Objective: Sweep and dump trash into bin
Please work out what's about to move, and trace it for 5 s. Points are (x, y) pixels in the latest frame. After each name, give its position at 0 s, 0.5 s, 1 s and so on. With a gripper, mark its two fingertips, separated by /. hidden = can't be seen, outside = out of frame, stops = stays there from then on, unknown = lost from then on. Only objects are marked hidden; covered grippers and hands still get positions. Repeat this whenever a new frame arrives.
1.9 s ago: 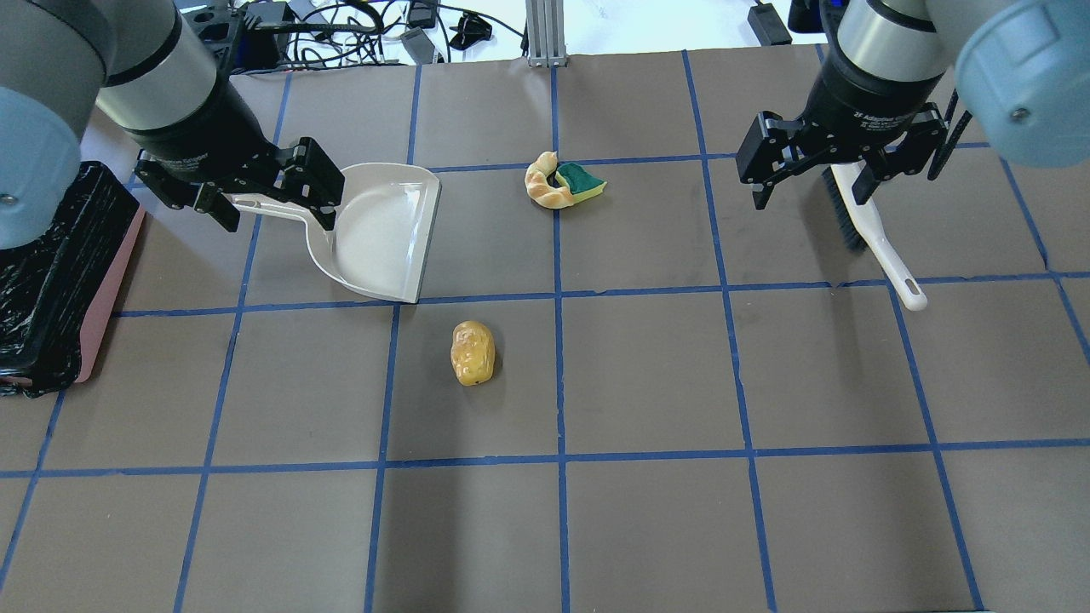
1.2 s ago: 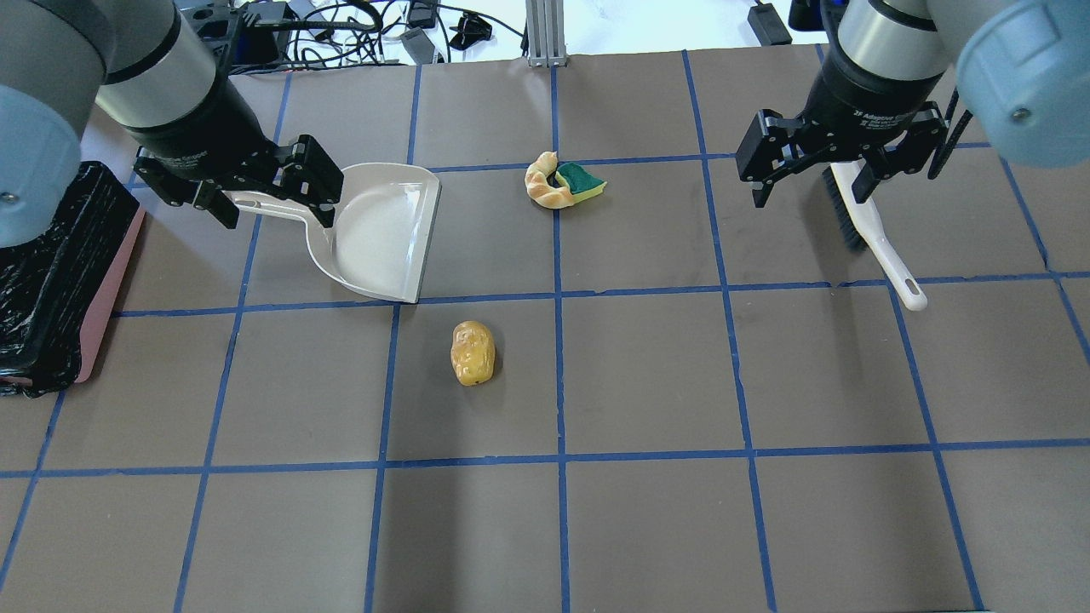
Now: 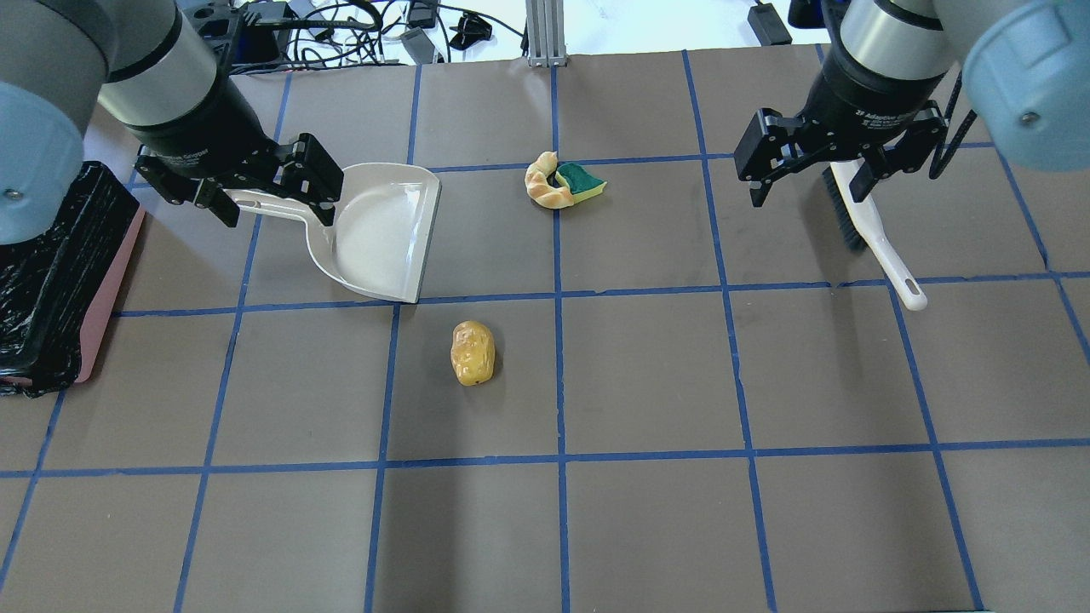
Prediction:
robot's left gripper: (242, 221)/(329, 220) (238, 219)/(325, 216) (226, 204)/(310, 187) (223, 174)/(291, 130) (203, 173)/(257, 122) (220, 179)/(251, 124) (243, 183)/(267, 131) (264, 203)/(281, 155) (261, 231)/(277, 187) (262, 233)/(275, 193) (270, 226)/(275, 207)
robot's right gripper: (757, 200)/(849, 196) (758, 202)/(849, 198) (788, 210)/(873, 199) (859, 245)/(939, 235) (884, 275)/(953, 263) (885, 271)/(953, 257) (886, 290)/(949, 281) (871, 289)/(930, 281) (872, 284)/(930, 277) (873, 279)/(928, 273) (863, 279)/(912, 274)

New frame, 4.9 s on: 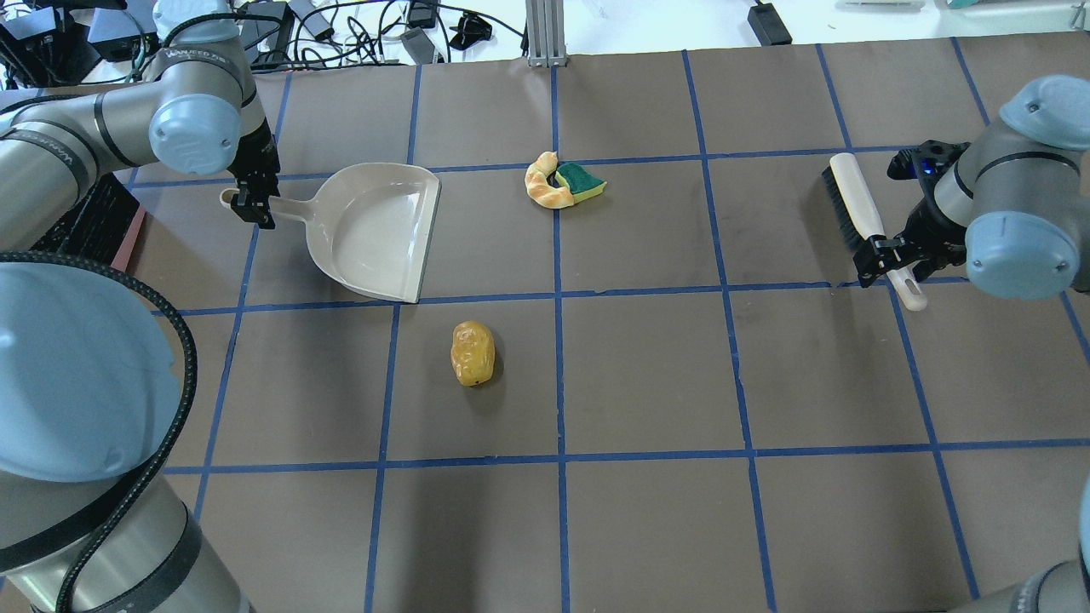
beige dustpan: (361, 228) (359, 212) (374, 196) (407, 180) (438, 173) (458, 178) stops
white hand brush with black bristles: (869, 225) (869, 225) (870, 226) (873, 218) (840, 201) (767, 196) (689, 200) (622, 206) (577, 215) (533, 220) (511, 211)
croissant: (543, 182) (543, 182) (543, 182) (543, 182) (543, 182) (546, 182) (547, 182) (545, 183) (528, 183) (487, 177) (465, 169)
green and yellow sponge: (581, 182) (581, 182) (581, 182) (581, 182) (581, 182) (582, 182) (582, 182) (577, 183) (553, 183) (519, 182) hidden
robot's left gripper: (268, 229)/(275, 204) (268, 215)/(271, 199) (278, 203)/(279, 186) (319, 188)/(319, 172) (350, 183)/(349, 168) (375, 191)/(375, 176) stops
robot's right gripper: (863, 280)/(914, 276) (875, 280)/(901, 278) (883, 283)/(901, 281) (890, 277)/(909, 275) (857, 261)/(876, 258) (778, 251)/(796, 249) (689, 256)/(707, 256) (607, 260)/(625, 262) (565, 277)/(583, 279) (513, 279)/(531, 282) (476, 268)/(493, 273)

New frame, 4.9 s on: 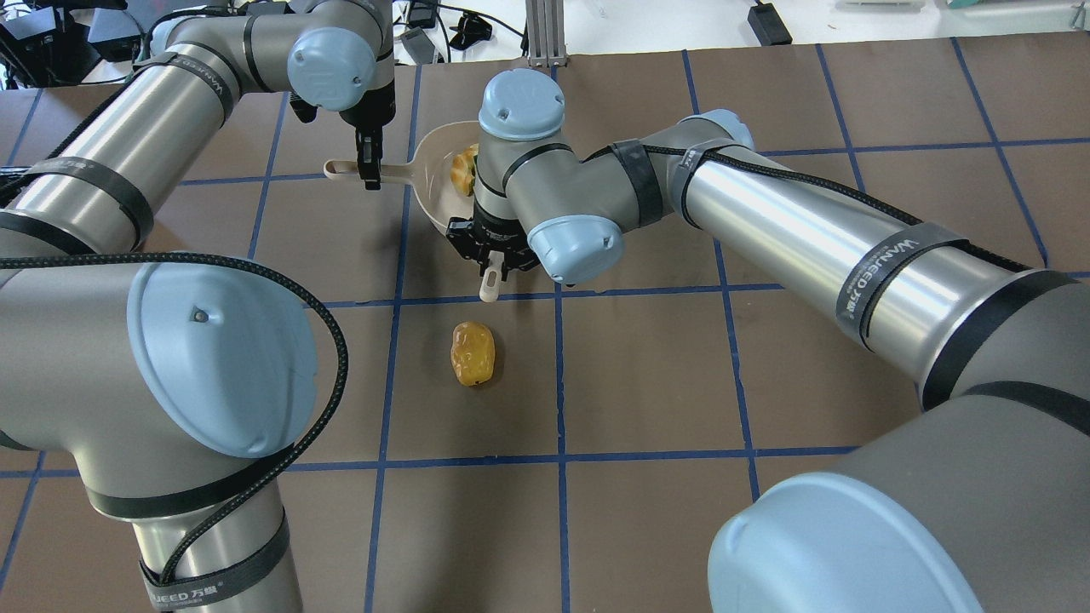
beige dustpan: (458, 184) (450, 182) (441, 179) (419, 177) (415, 184) (413, 192) (404, 196) (406, 196) (421, 198) (413, 198) (398, 206)
white hand brush with black bristles: (508, 211) (520, 210) (532, 208) (541, 204) (538, 201) (535, 205) (534, 228) (517, 247) (492, 251) (509, 249) (525, 265)
croissant: (467, 170) (460, 165) (454, 160) (441, 156) (439, 162) (435, 172) (421, 175) (419, 177) (430, 180) (427, 178) (415, 185)
green and yellow sponge: hidden hidden hidden (500, 195) (499, 203) (496, 213) (492, 223) (476, 216) (447, 193) (445, 193) (433, 202)
robot's left gripper: (372, 189)/(372, 174) (377, 185)/(378, 170) (365, 185)/(368, 169) (331, 180)/(335, 165) (330, 186)/(334, 171) (330, 197)/(334, 182) (309, 198)/(312, 183) (314, 200)/(316, 185) (336, 206)/(337, 191) (343, 208)/(346, 192) (309, 200)/(314, 185)
robot's right gripper: (484, 271)/(501, 275) (486, 272)/(503, 275) (529, 271)/(547, 272) (541, 266)/(559, 266) (537, 263)/(555, 263) (528, 264)/(547, 265) (535, 295)/(553, 296) (499, 312)/(517, 316) (456, 310)/(474, 315) (479, 306)/(496, 310) (517, 321)/(535, 323)

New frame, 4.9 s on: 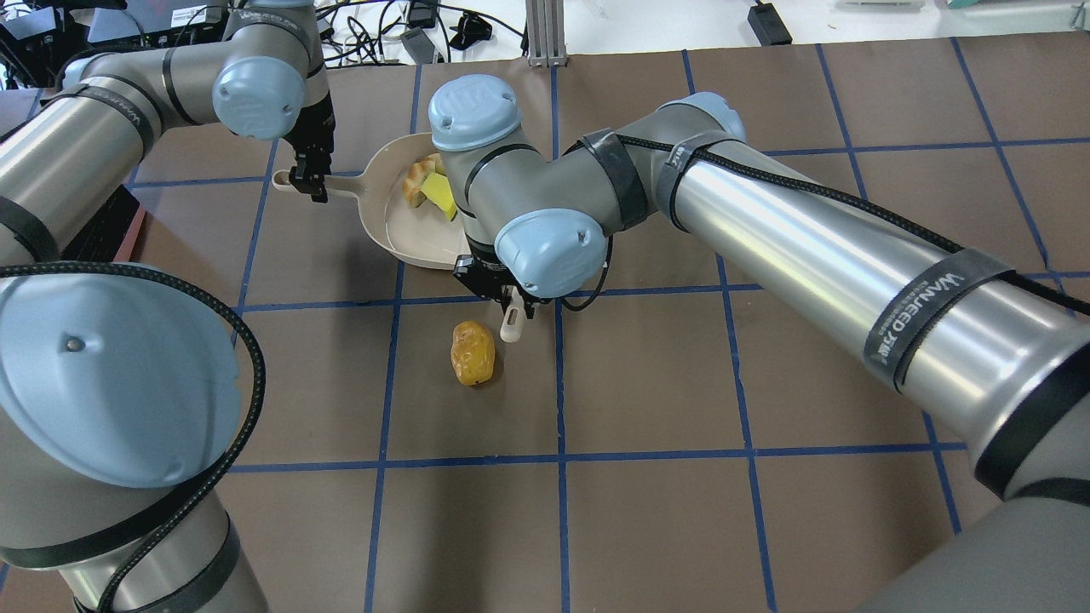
beige dustpan: (407, 198) (373, 227) (341, 259) (352, 308) (363, 345) (386, 339) (403, 335) (408, 329) (406, 322) (348, 290) (261, 261)
white hand brush with black bristles: (521, 247) (535, 313) (546, 378) (518, 412) (491, 431) (452, 420) (450, 415) (470, 411) (494, 407) (524, 388) (574, 328)
croissant: (424, 177) (391, 204) (360, 233) (368, 278) (377, 313) (399, 311) (414, 309) (418, 304) (418, 298) (360, 262) (273, 229)
green and yellow sponge: (443, 194) (408, 222) (375, 252) (385, 297) (393, 332) hidden (416, 324) (413, 321) (410, 316) (351, 281) (264, 253)
yellow-brown potato: (473, 352) (473, 352) (473, 352) hidden (470, 350) (443, 344) (442, 341) (440, 340) (433, 338) hidden (254, 283)
robot's left gripper: (321, 202)/(326, 186) (267, 206)/(272, 191) (244, 266)/(249, 250) (255, 332)/(259, 313) (266, 363)/(268, 343) (292, 359)/(293, 338) (296, 354)/(298, 334) (328, 333)/(333, 313) (324, 332)/(330, 312) (255, 298)/(262, 279) (158, 259)/(167, 239)
robot's right gripper: (509, 311)/(527, 313) (529, 367)/(548, 369) (529, 438)/(549, 440) (498, 496)/(519, 498) (472, 491)/(492, 495) (430, 479)/(450, 484) (412, 472)/(432, 477) (457, 475)/(477, 478) (502, 479)/(523, 479) (523, 464)/(544, 463) (571, 400)/(593, 398)

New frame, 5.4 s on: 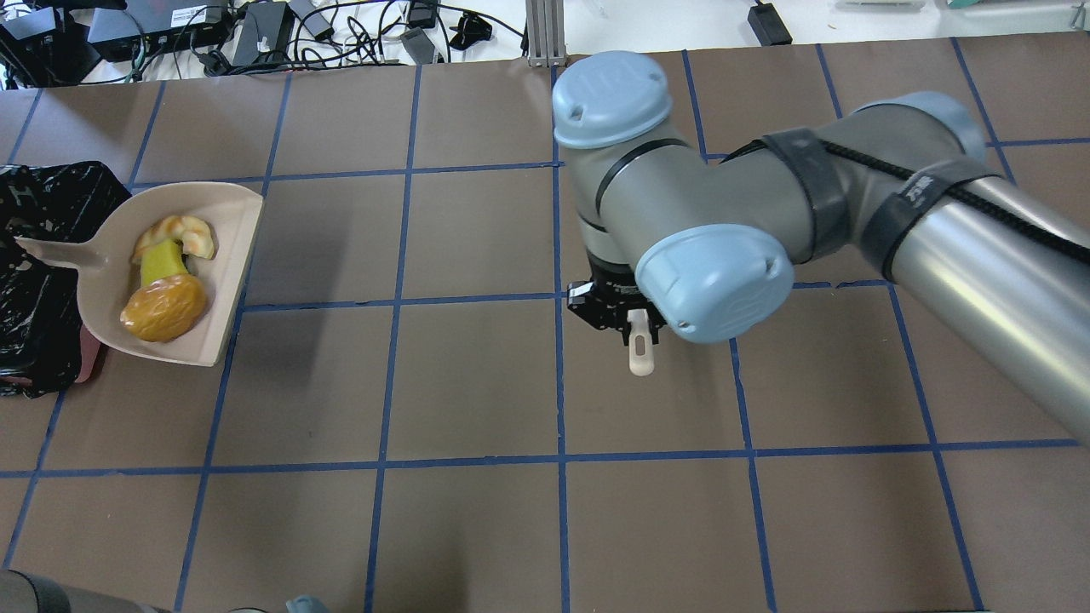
beige dustpan: (157, 271) (70, 263) (17, 238) (1, 226) (3, 223) (3, 213) (0, 205) (2, 210) (2, 197) stops
white hand brush with black bristles: (632, 267) (752, 214) (841, 185) (858, 171) (862, 190) (865, 208) stops
croissant: (175, 235) (93, 229) (35, 207) (9, 196) hidden hidden hidden hidden hidden (55, 210) (56, 213)
green and yellow sponge: (163, 262) (77, 257) (20, 235) (0, 226) hidden hidden hidden hidden hidden (20, 253) (31, 253)
yellow-brown potato: (163, 308) (65, 307) (13, 279) (0, 259) hidden hidden hidden hidden hidden (27, 293) (25, 304)
robot's left gripper: (51, 270)/(62, 249) outside outside outside outside outside outside outside outside outside outside
robot's right gripper: (628, 341)/(650, 340) (759, 272)/(782, 271) (863, 248)/(886, 246) (870, 224)/(890, 222) (881, 239)/(900, 237) (873, 263)/(891, 262) (871, 265)/(890, 264) (866, 261)/(898, 260) (857, 248)/(919, 246) (869, 234)/(938, 230) (894, 209)/(970, 205)

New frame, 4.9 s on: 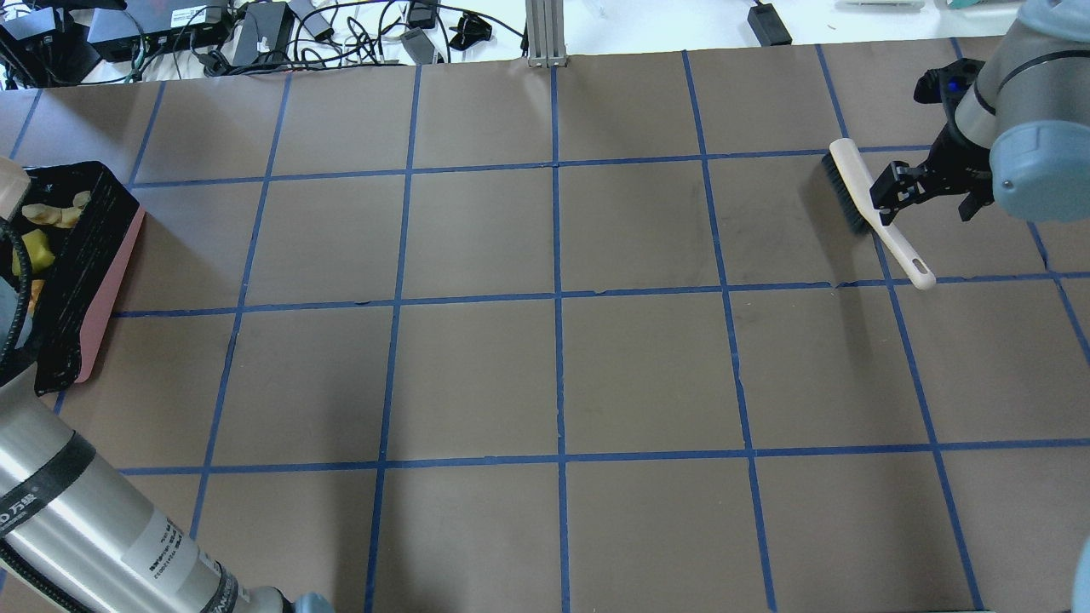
beige dustpan: (5, 198) (4, 179) (6, 172) (52, 156) (137, 148) (235, 145) (299, 168) (343, 184) (359, 199) (366, 213) (368, 224)
robot's left gripper: outside outside outside outside (17, 119)/(31, 101) (128, 138)/(137, 122) (201, 169)/(207, 154) (246, 185)/(251, 171) (274, 204)/(279, 190) (275, 209)/(281, 194) (276, 219)/(282, 204)
robot's right gripper: (886, 218)/(960, 214) (882, 183)/(963, 185) (817, 180)/(903, 179) (793, 189)/(878, 189) (779, 196)/(867, 196) (790, 202)/(881, 201) stops

